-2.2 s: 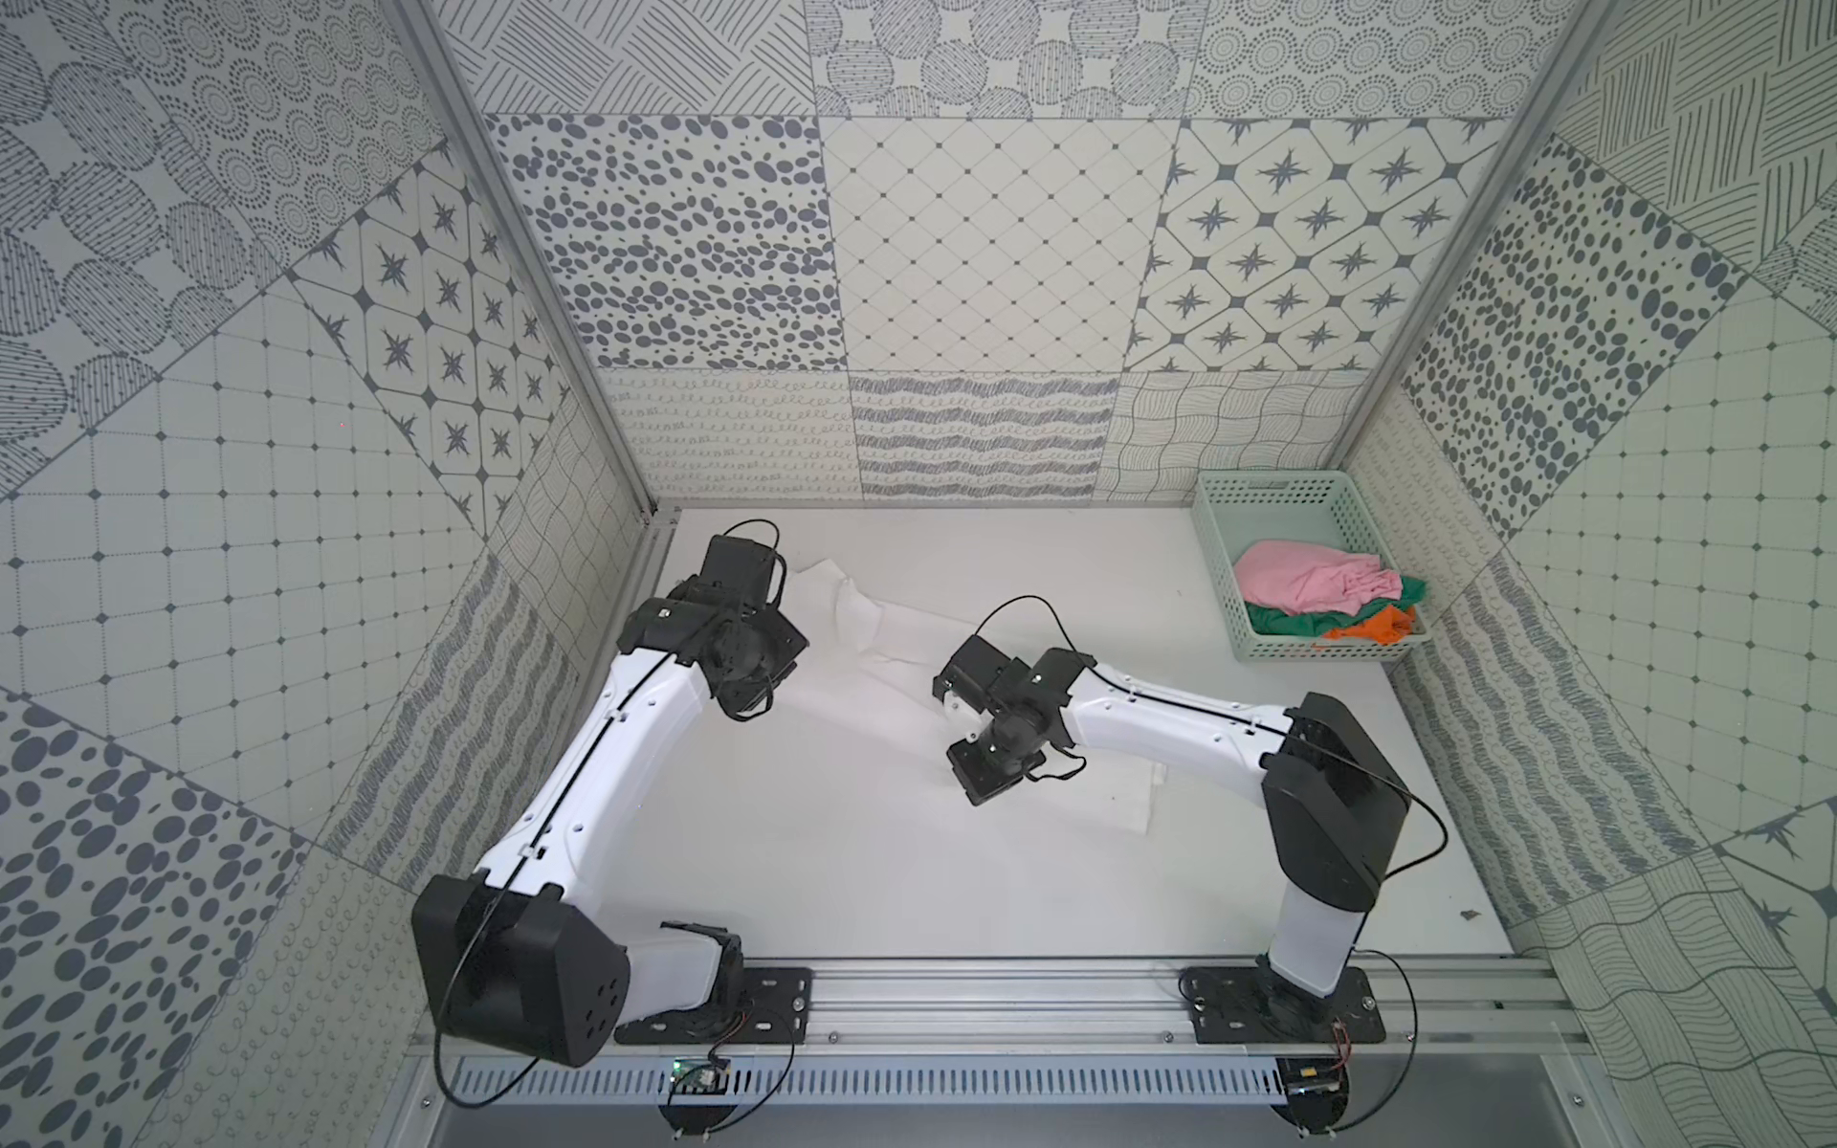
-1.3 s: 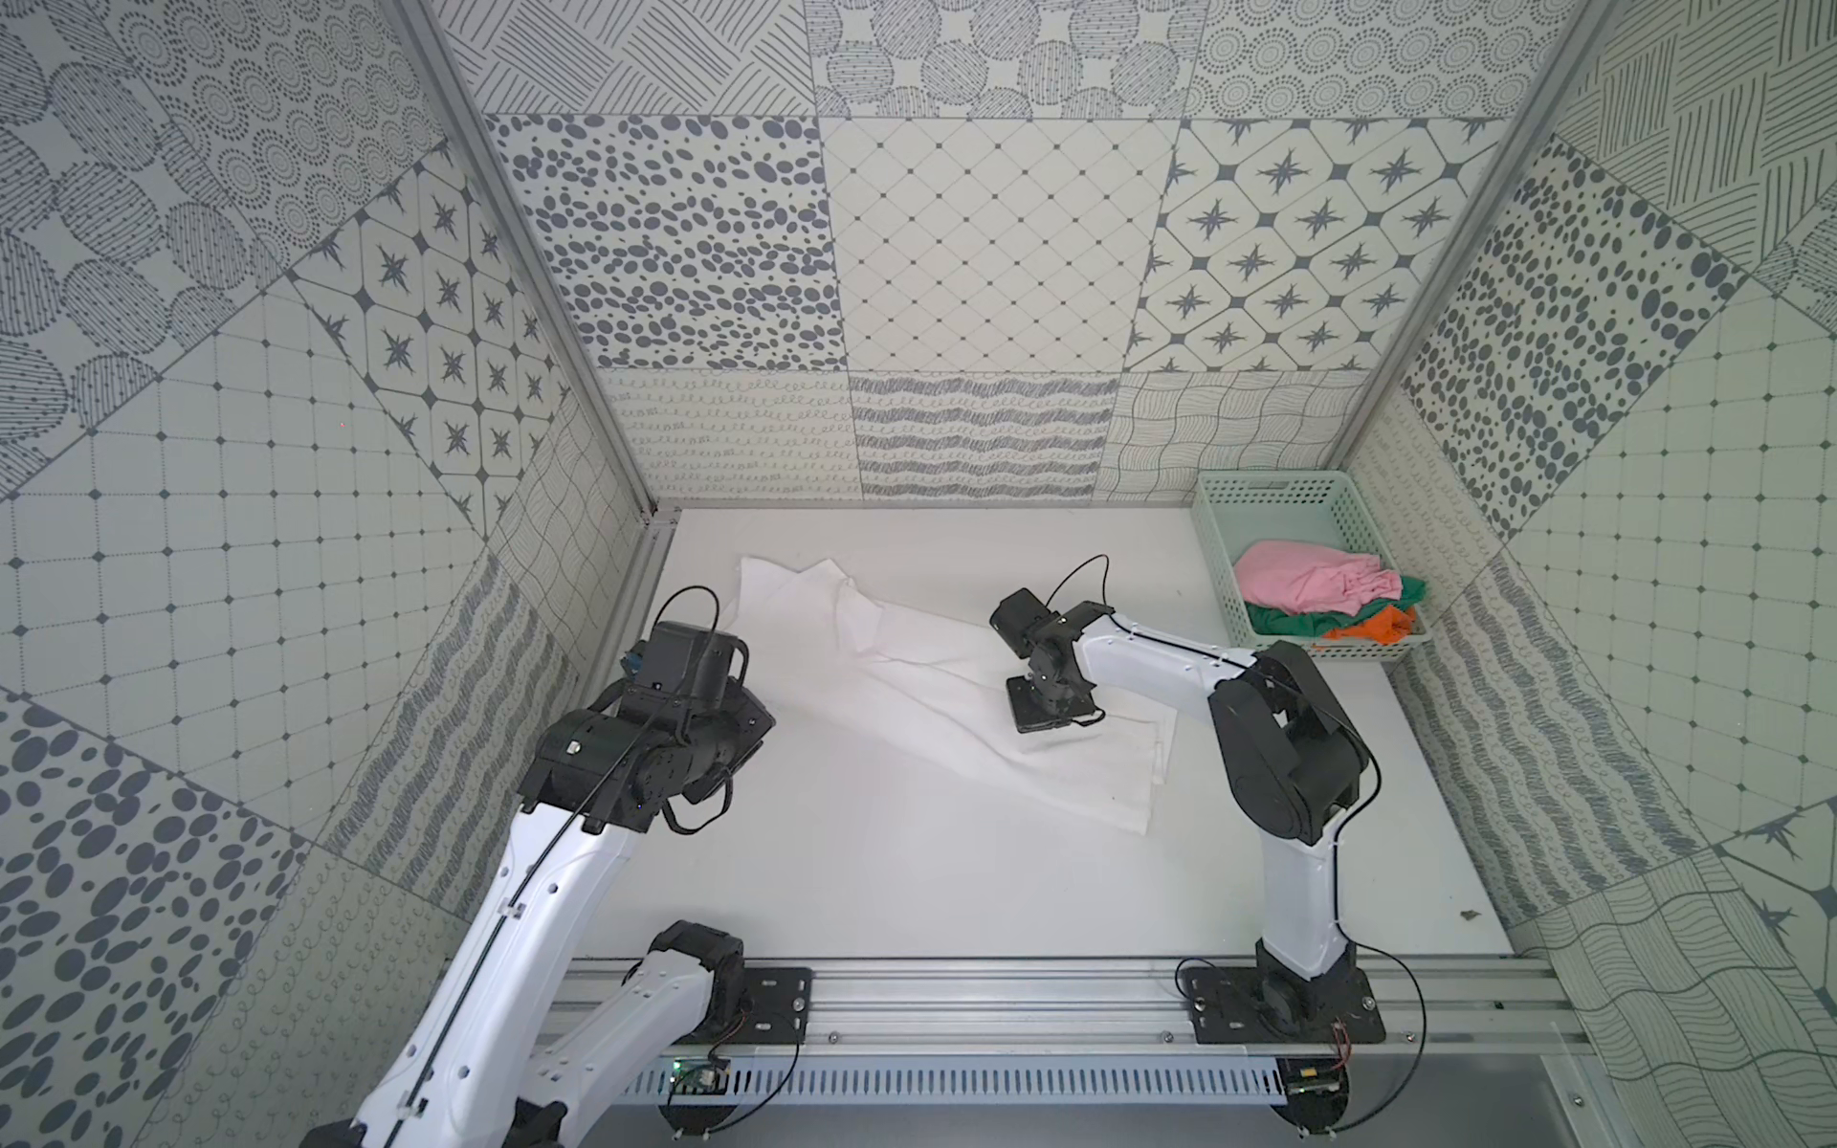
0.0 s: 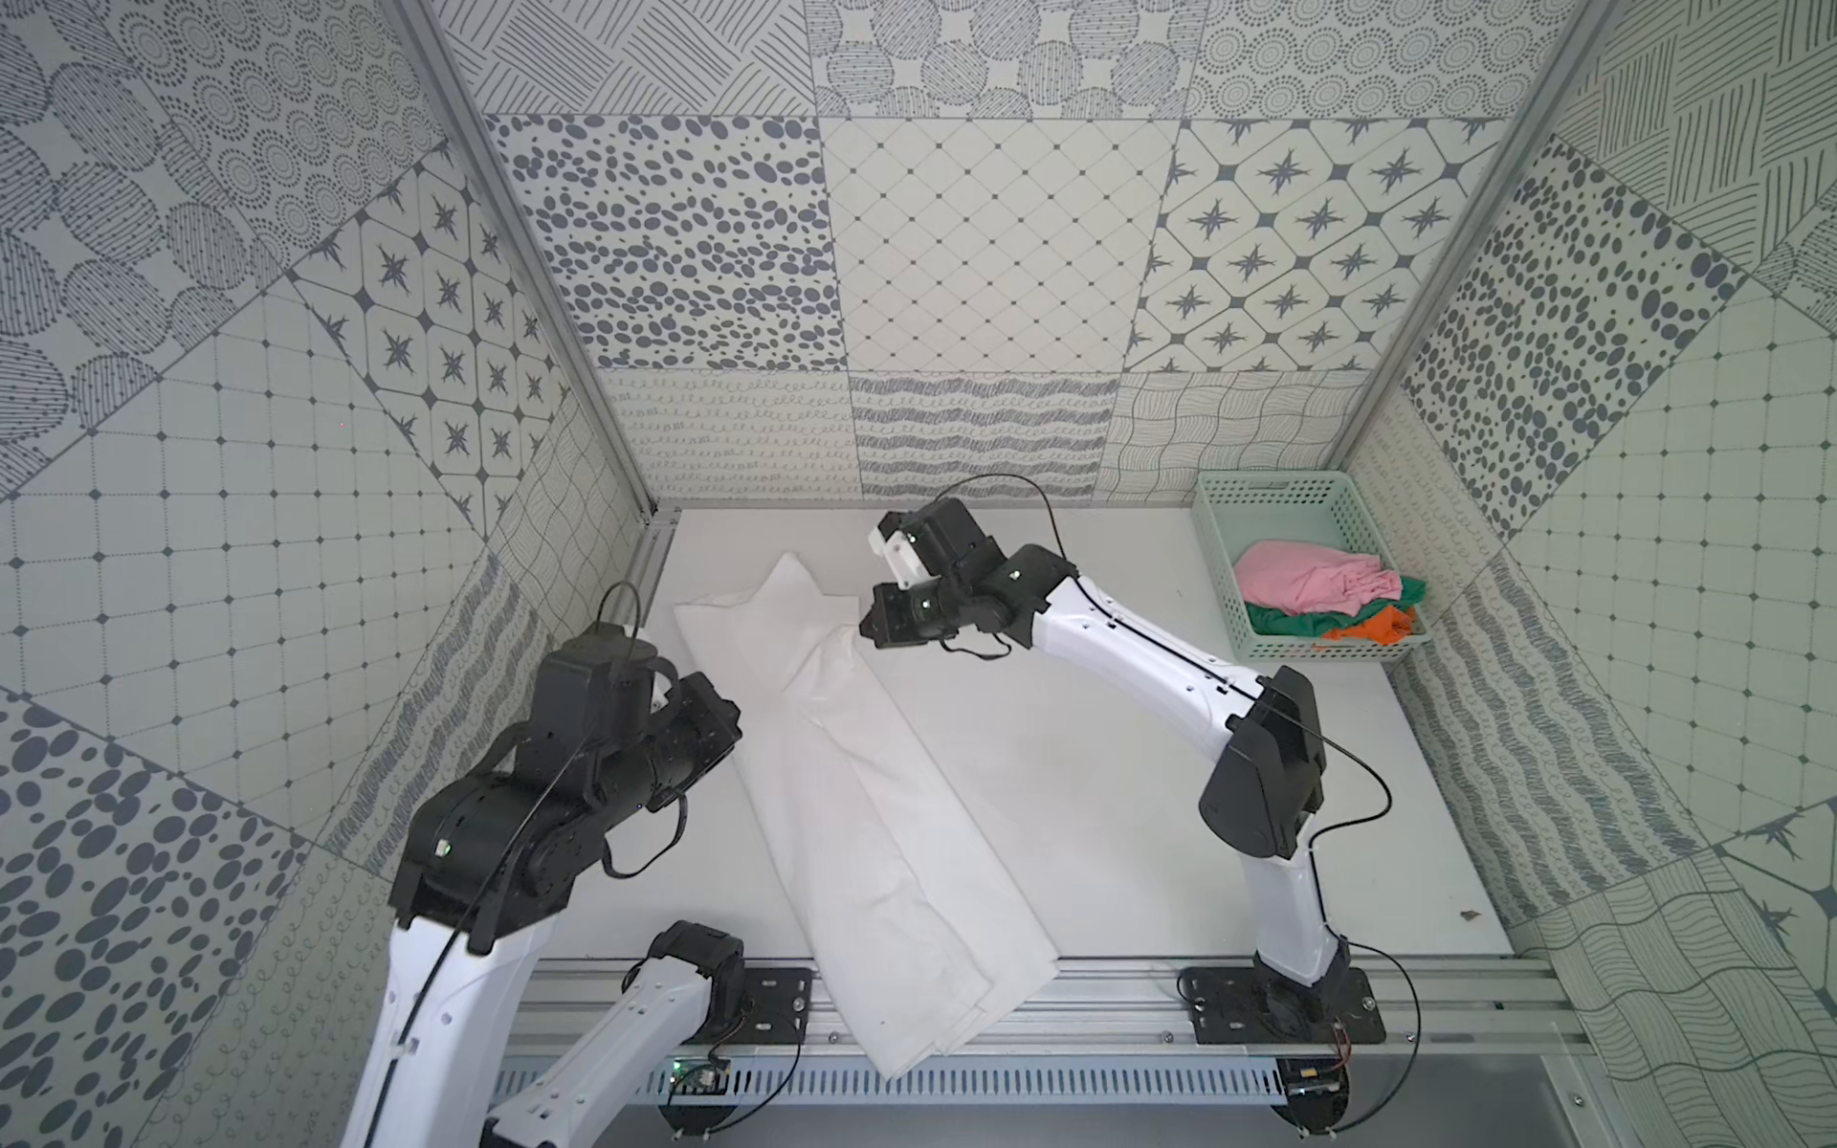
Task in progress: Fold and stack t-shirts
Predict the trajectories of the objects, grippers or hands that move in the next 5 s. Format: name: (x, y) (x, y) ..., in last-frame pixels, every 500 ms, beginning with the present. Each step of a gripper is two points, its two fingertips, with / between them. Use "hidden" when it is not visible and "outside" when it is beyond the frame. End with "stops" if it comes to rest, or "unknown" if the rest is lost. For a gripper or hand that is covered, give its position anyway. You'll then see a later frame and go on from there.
white t-shirt: (870, 812) (871, 814) (894, 816) (970, 794) (984, 789) (984, 789) (984, 789) (985, 780) (987, 742) stops
robot's left gripper: (734, 707)/(734, 707) (674, 832)/(674, 832) (671, 848)/(671, 848) (722, 820)/(722, 820) (761, 779)/(761, 779) (785, 782)/(785, 782) (808, 800)/(808, 800) (808, 740)/(808, 740) (778, 739)/(778, 739) (787, 798)/(829, 768) (828, 894)/(864, 867)
robot's right gripper: (857, 634)/(857, 634) (802, 704)/(802, 704) (844, 710)/(844, 710) (958, 678)/(958, 678) (998, 655)/(998, 655) (988, 662)/(990, 662) (1013, 743)/(1013, 743) (1023, 770)/(1023, 770) (1016, 721)/(1017, 721) (995, 710)/(1032, 706) (1082, 813)/(1123, 815)

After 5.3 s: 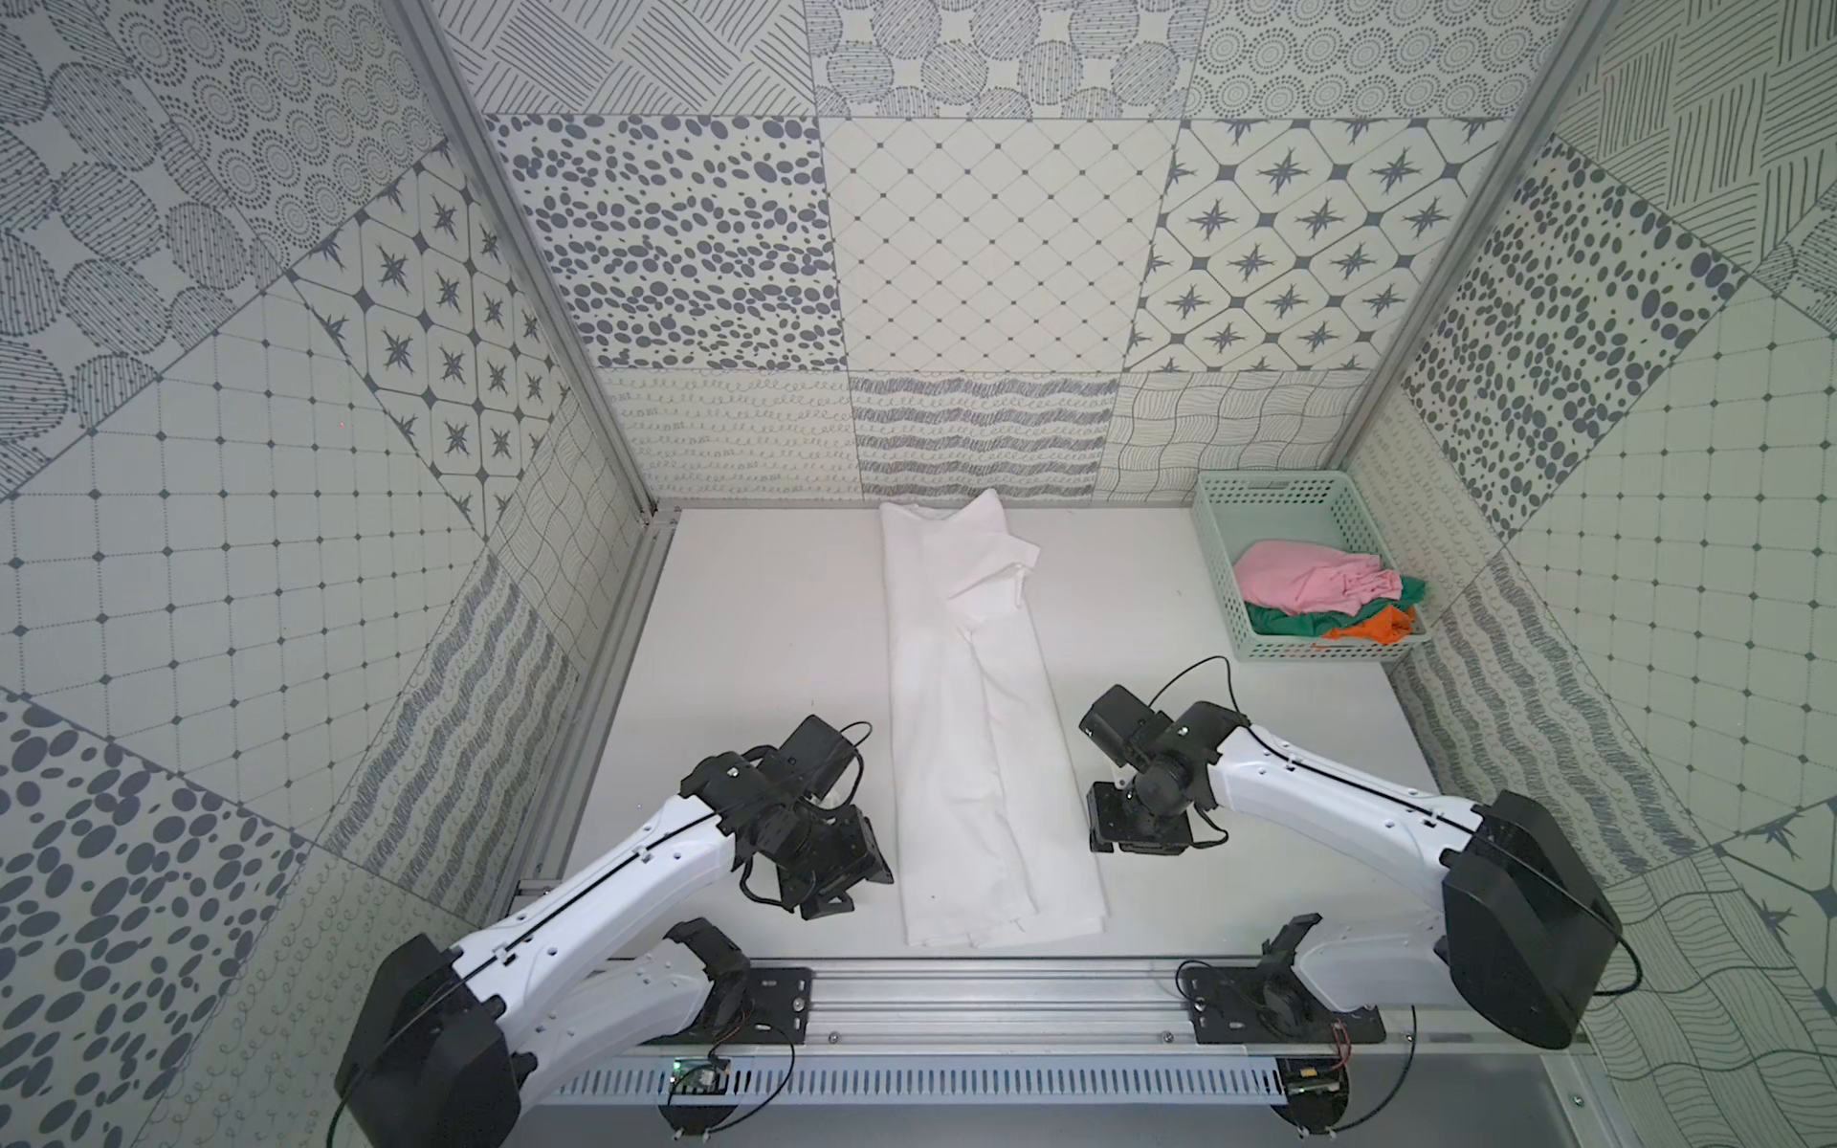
white t-shirt: (982, 726) (982, 726) (982, 726) (982, 726) (982, 726) (982, 730) (982, 730) (978, 714) (972, 689) (967, 672) (965, 653)
robot's left gripper: (854, 904)/(891, 878) (903, 929)/(943, 912) (890, 931)/(927, 913) (889, 940)/(925, 922) (898, 949)/(929, 934) (920, 957)/(933, 950) (934, 950)/(935, 949) (929, 907)/(930, 906) (910, 853)/(911, 852) (900, 832)/(901, 832) (930, 755)/(931, 754)
robot's right gripper: (1091, 848)/(1131, 850) (1092, 897)/(1129, 901) (1095, 901)/(1133, 906) (1091, 902)/(1129, 907) (1078, 901)/(1115, 906) (1070, 907)/(1097, 909) (1081, 903)/(1083, 903) (1067, 855)/(1068, 855) (1062, 818)/(1063, 818) (1049, 789)/(1051, 789) (1034, 745)/(1036, 744)

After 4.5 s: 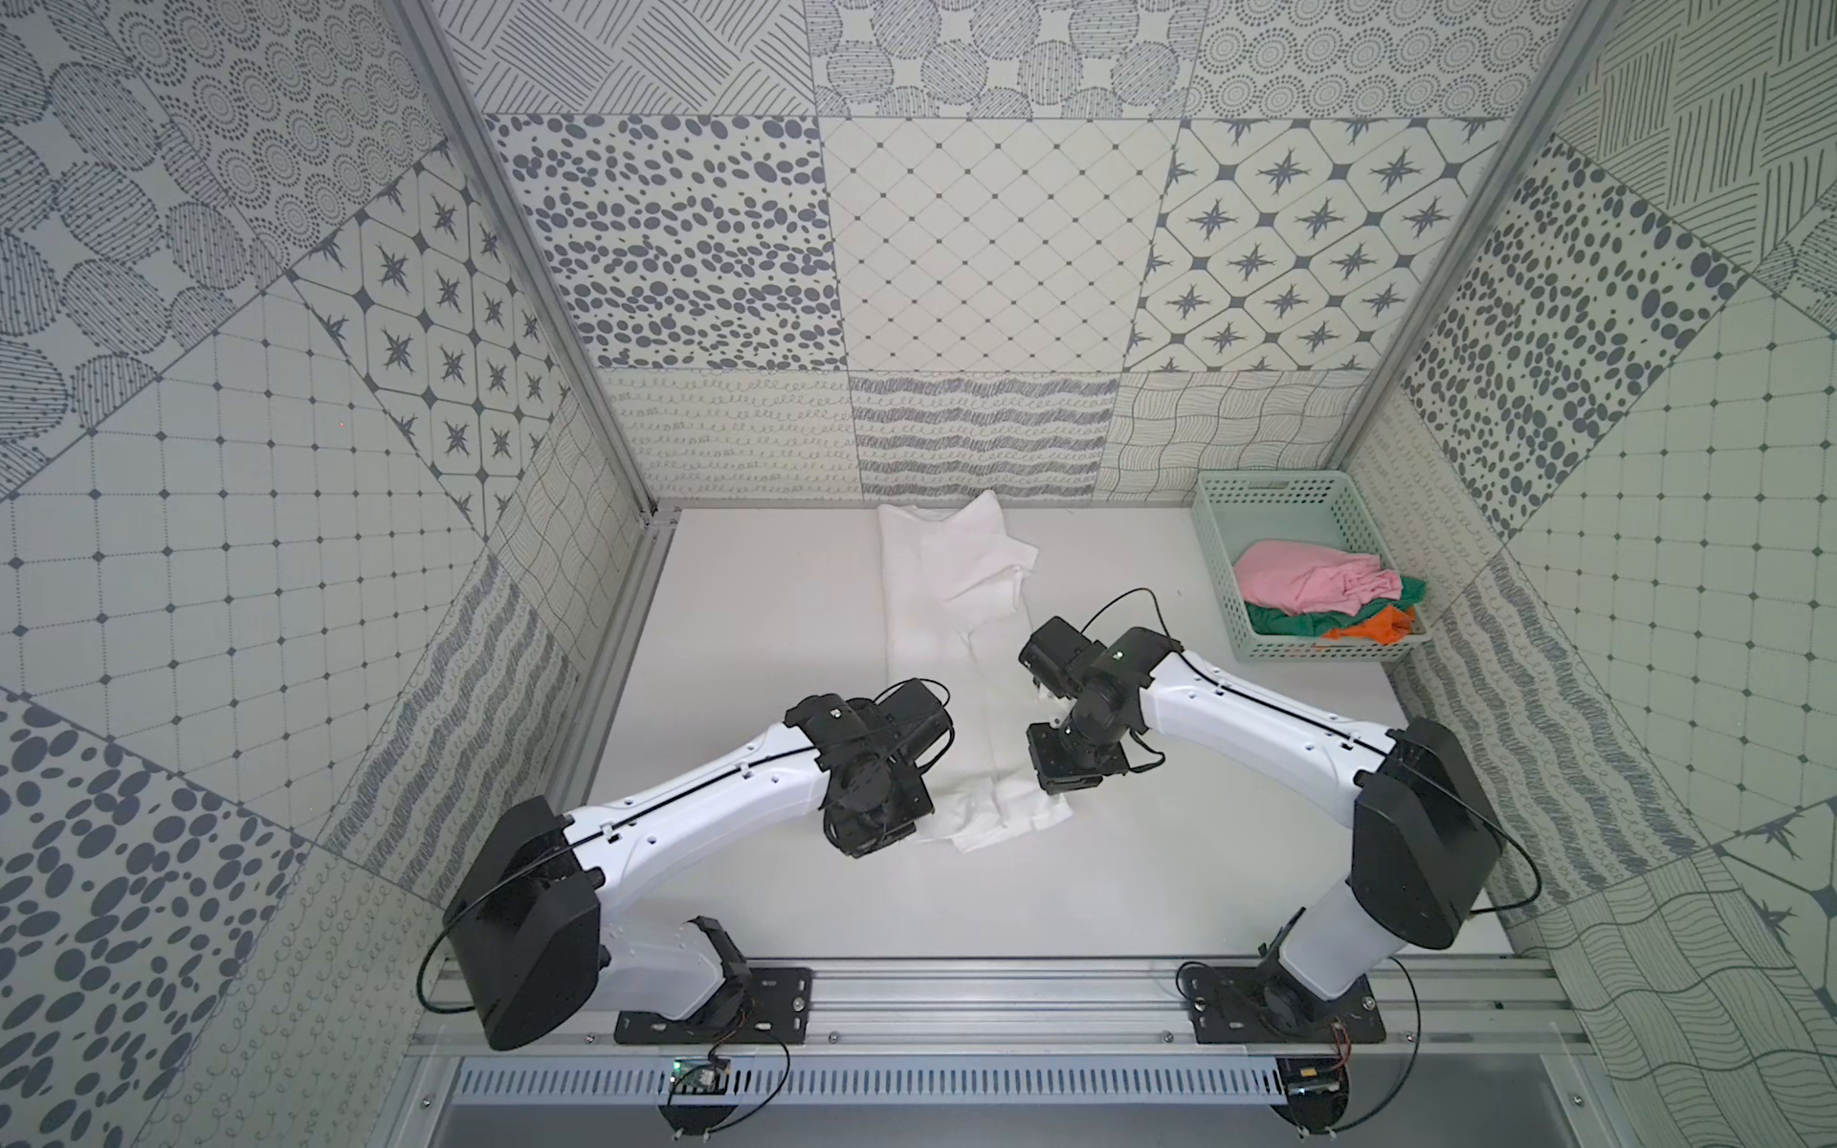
white t-shirt: (967, 672) (965, 653) (964, 637) (964, 630) (962, 626) stops
robot's left gripper: (899, 832)/(901, 832) (930, 755)/(931, 754) (916, 680)/(917, 680) (926, 644)/(928, 644) (923, 617)/(935, 610) (898, 652)/(949, 625) (877, 627)/(918, 600) (848, 645)/(883, 620) (816, 700)/(853, 673) (795, 744)/(833, 715) (795, 774)/(834, 744)
robot's right gripper: (1049, 789)/(1051, 789) (1034, 745)/(1036, 744) (1026, 678)/(1028, 678) (1010, 640)/(1012, 641) (1011, 615)/(1015, 616) (1004, 596)/(1037, 603) (952, 679)/(961, 679) (962, 697)/(968, 697) (955, 649)/(963, 649) (977, 608)/(993, 610) (1003, 599)/(1028, 605)

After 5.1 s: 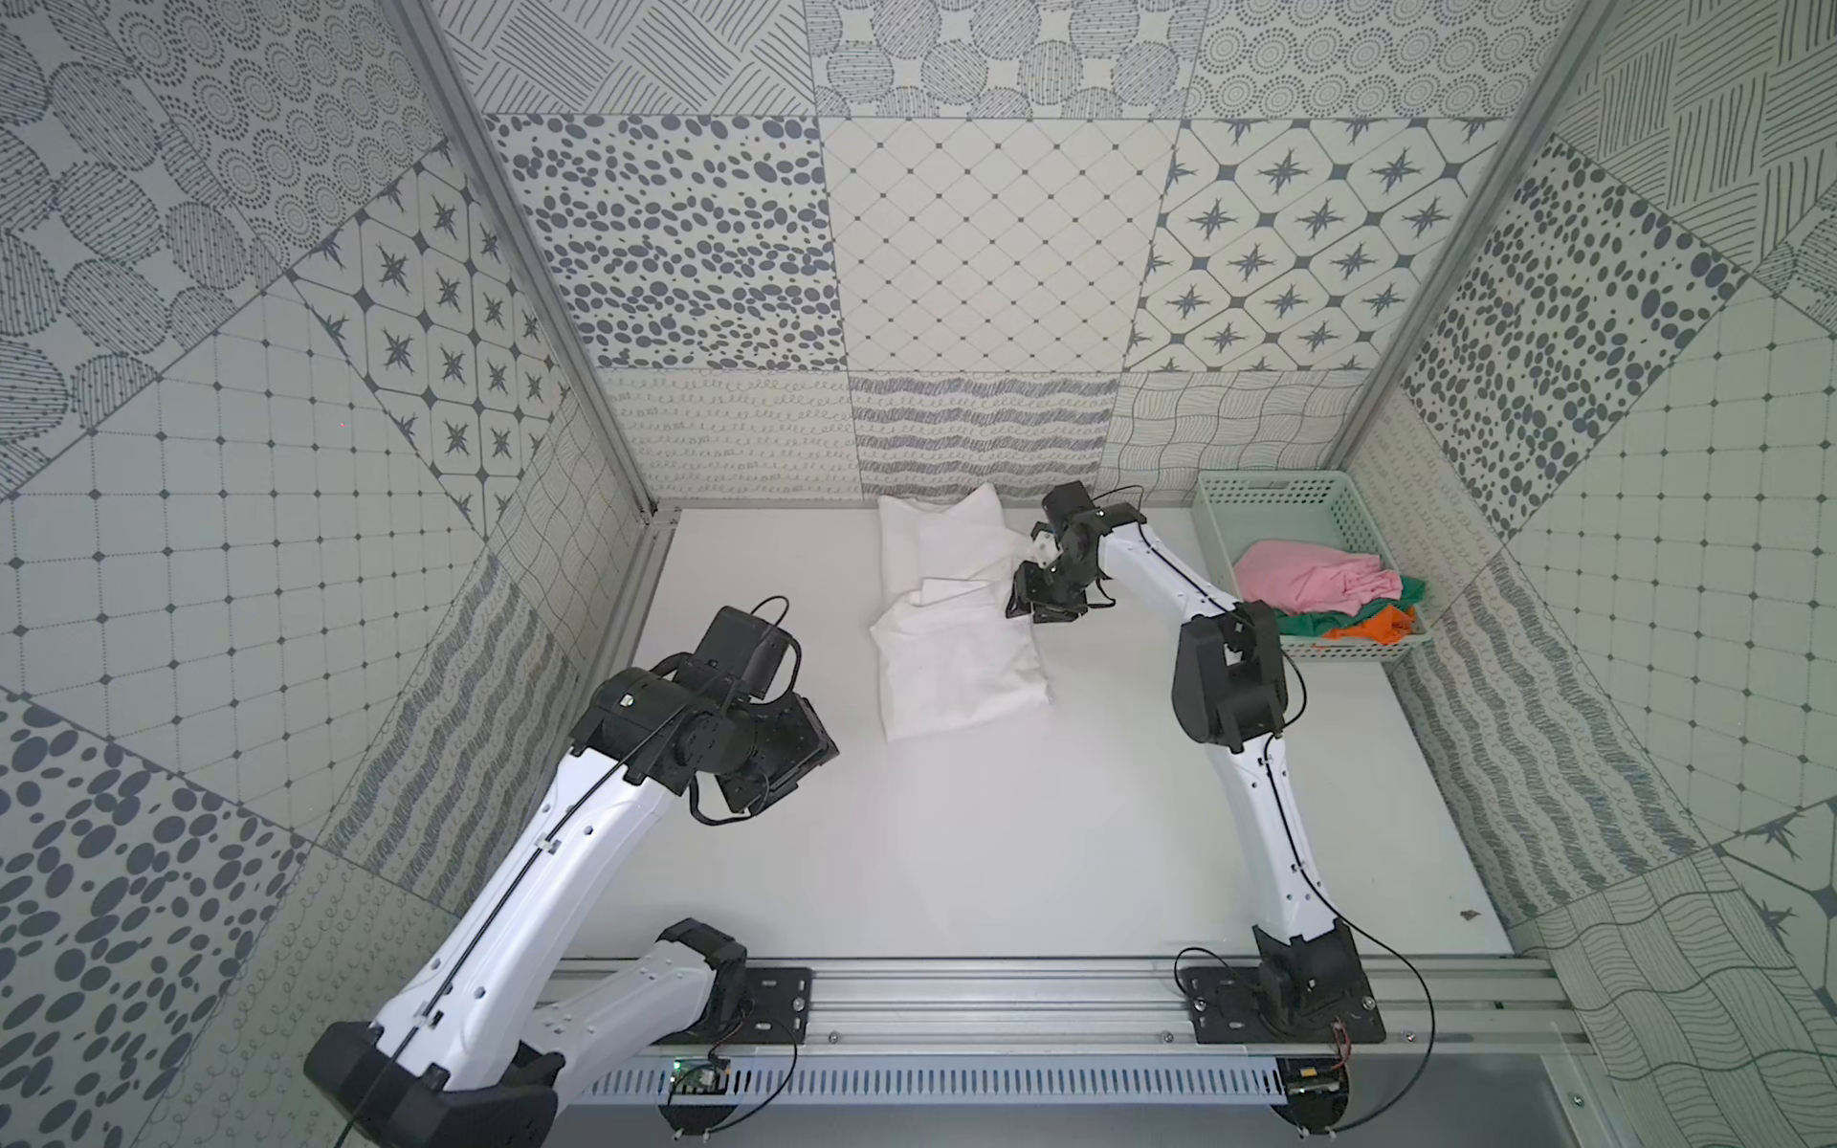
white t-shirt: (956, 617) (956, 617) (956, 617) (956, 619) (956, 623) (956, 621) (959, 656) (962, 700) (964, 734) stops
robot's right gripper: (1006, 613)/(1031, 619) (1034, 664)/(1049, 665) (998, 681)/(998, 681) (994, 743)/(994, 743) (993, 799)/(993, 799) (972, 699)/(972, 699) (982, 736)/(982, 736) (973, 842)/(973, 842) (943, 791)/(943, 791) (938, 781)/(938, 781) (958, 708)/(958, 708)

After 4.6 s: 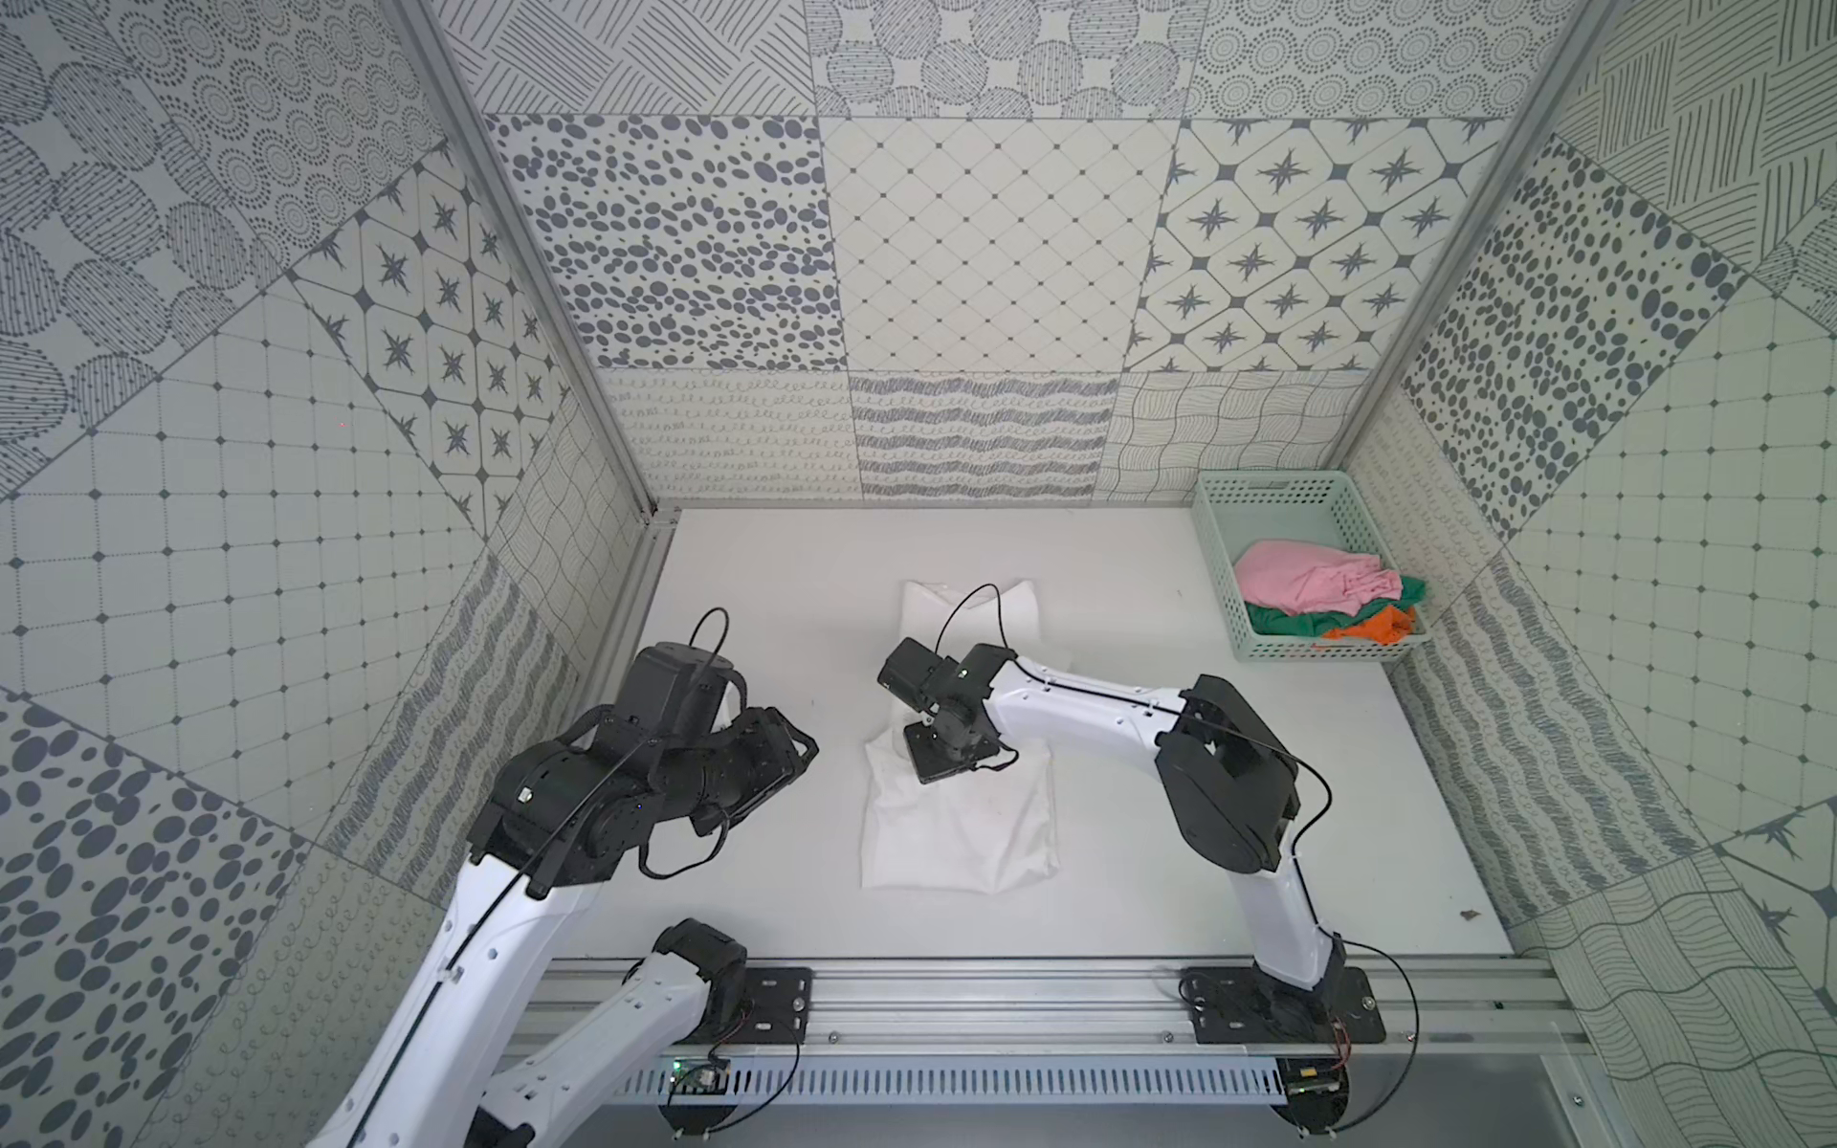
white t-shirt: (964, 740) (964, 740) (964, 740) (964, 740) (964, 740) (964, 740) (964, 740) (967, 742) (978, 752) (989, 761) (996, 766)
robot's left gripper: (779, 774)/(815, 746) (786, 768)/(824, 740) (795, 775)/(849, 736) (817, 763)/(870, 725) (828, 813)/(879, 780) (819, 886)/(871, 853) stops
robot's right gripper: (940, 764)/(940, 764) (963, 693)/(963, 693) (982, 674)/(1002, 669) (1044, 675)/(1074, 674) (1043, 793)/(1077, 791) (1040, 837)/(1076, 839) (1012, 873)/(1044, 873) (1021, 874)/(1053, 875) (1033, 875)/(1034, 875) (1065, 875)/(1066, 875) (1087, 901)/(1111, 900)

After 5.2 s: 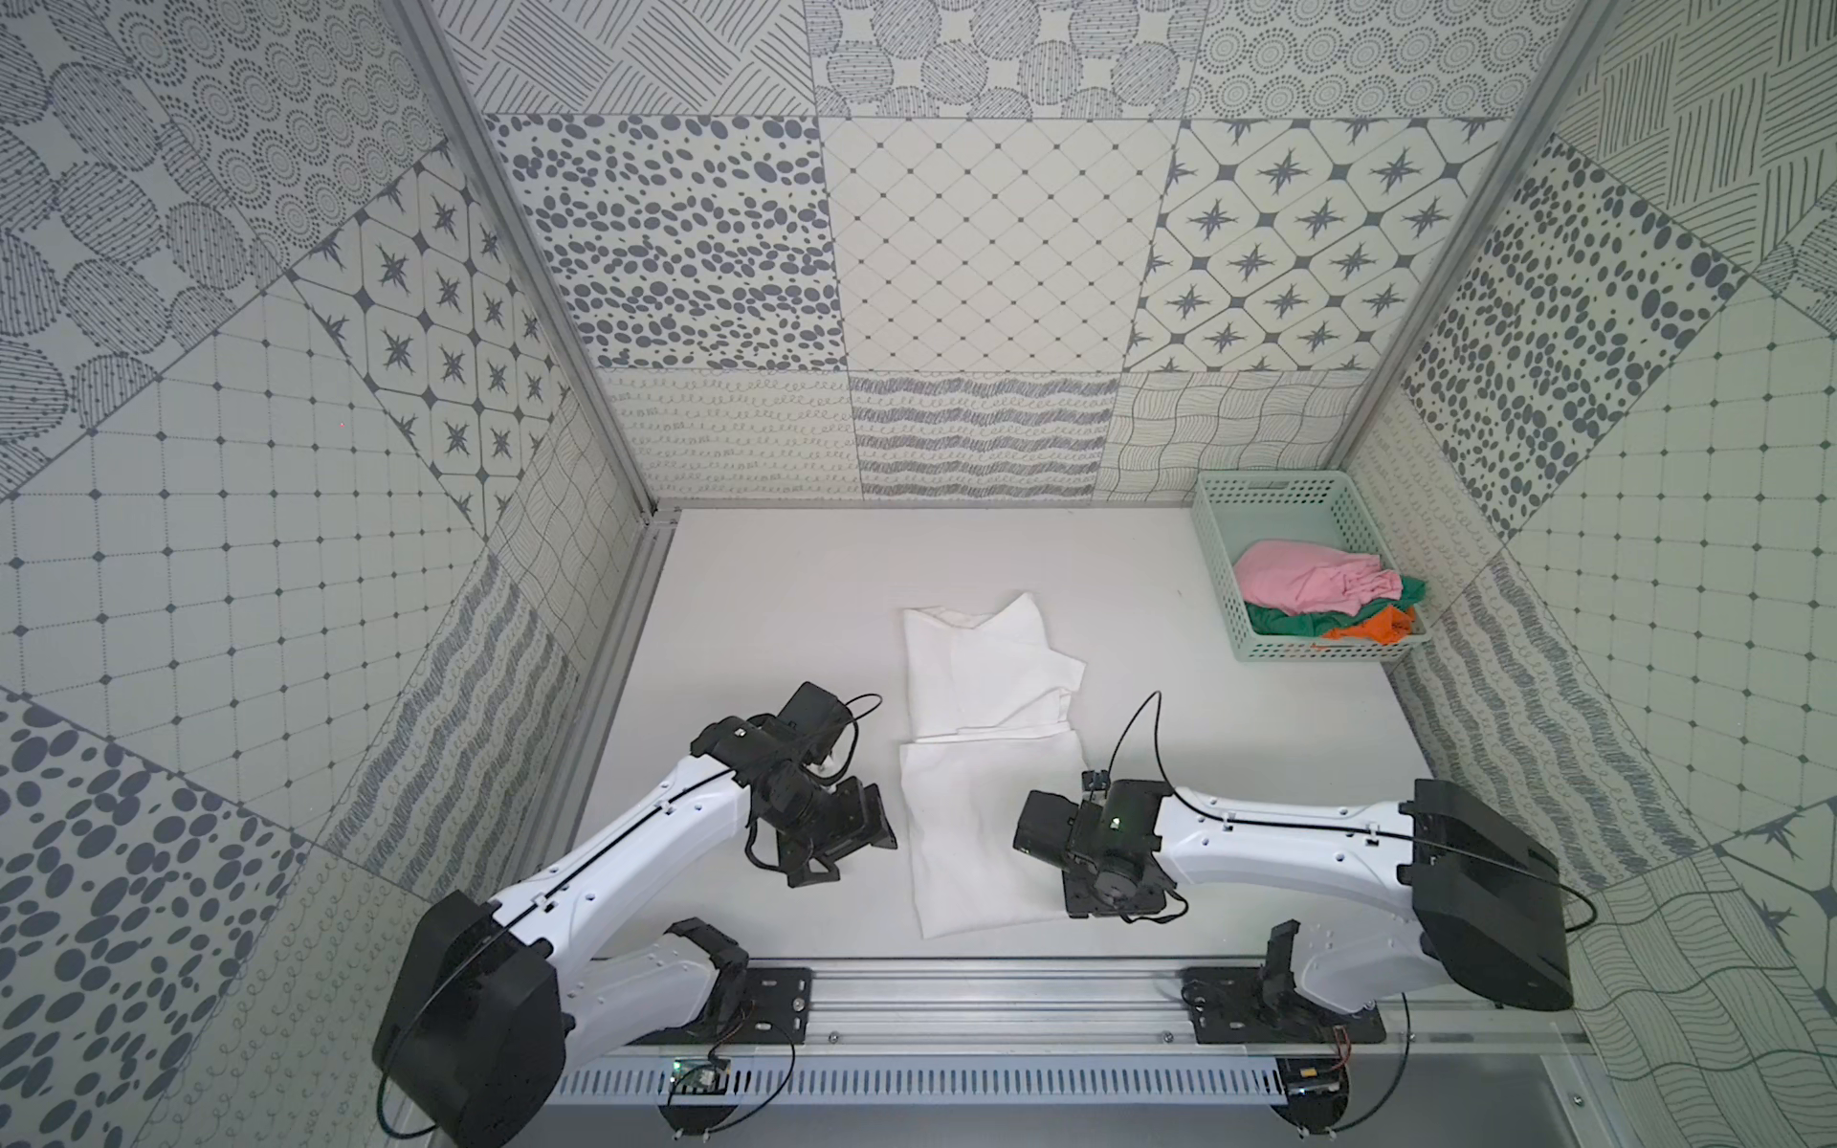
robot's left gripper: (840, 874)/(895, 844) (853, 870)/(908, 841) (857, 873)/(913, 845) (875, 931)/(929, 907) (898, 940)/(952, 917) (883, 930)/(929, 910) (879, 933)/(917, 918) (883, 934)/(907, 925) (890, 927)/(909, 921) (894, 916)/(911, 912) (895, 899)/(906, 896)
robot's right gripper: (1083, 896)/(1124, 894) (1107, 905)/(1146, 905) (1104, 907)/(1134, 908) (1079, 909)/(1106, 910) (1055, 905)/(1080, 908) (1070, 916)/(1096, 917) (1074, 918)/(1100, 920) (1075, 920)/(1100, 922) (1071, 921)/(1097, 922) (1070, 921)/(1095, 922) (1064, 924)/(1072, 924)

